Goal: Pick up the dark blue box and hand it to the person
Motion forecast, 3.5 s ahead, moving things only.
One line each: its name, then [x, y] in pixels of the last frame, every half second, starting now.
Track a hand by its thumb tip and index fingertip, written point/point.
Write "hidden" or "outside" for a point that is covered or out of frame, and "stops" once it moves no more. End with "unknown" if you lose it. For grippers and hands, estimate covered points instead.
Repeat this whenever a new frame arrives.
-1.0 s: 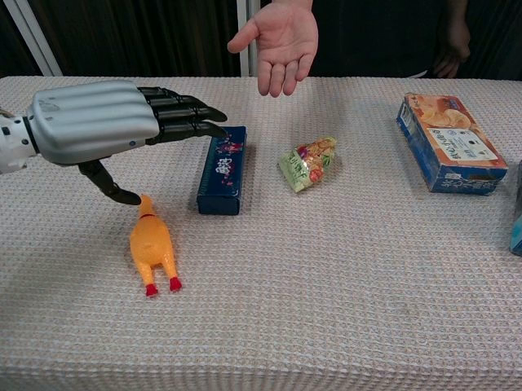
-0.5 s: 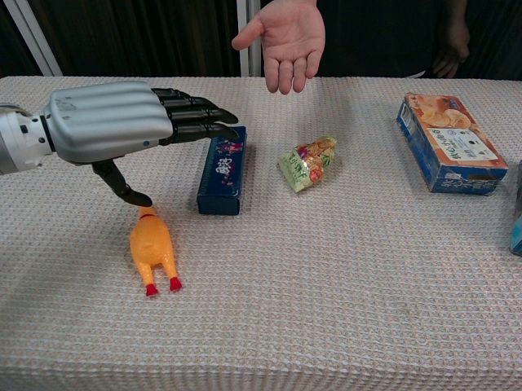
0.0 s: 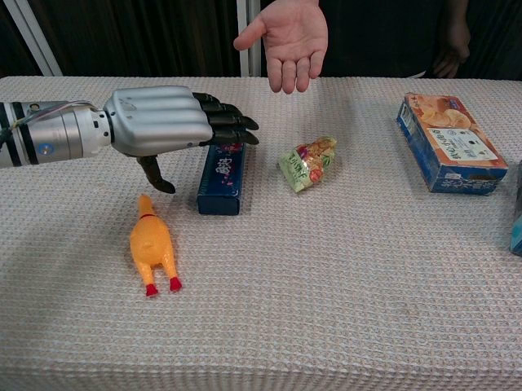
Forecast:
dark blue box: [223, 170] [223, 170] [209, 170] [177, 136] [153, 31] [219, 28] [260, 36] [263, 33]
left hand (silver robot hand): [174, 191]/[259, 143] [182, 191]/[259, 162] [181, 191]/[236, 176] [150, 159]/[206, 140] [124, 60]/[183, 35] [197, 60]/[248, 32] [229, 62]/[284, 21] [140, 52]/[200, 3]
hand (human, open palm) on the right: [236, 46]/[276, 90] [237, 46]/[277, 90] [241, 46]/[281, 90] [242, 50]/[280, 93] [217, 51]/[250, 94] [213, 45]/[233, 87] [216, 34]/[233, 83] [215, 26]/[235, 81]

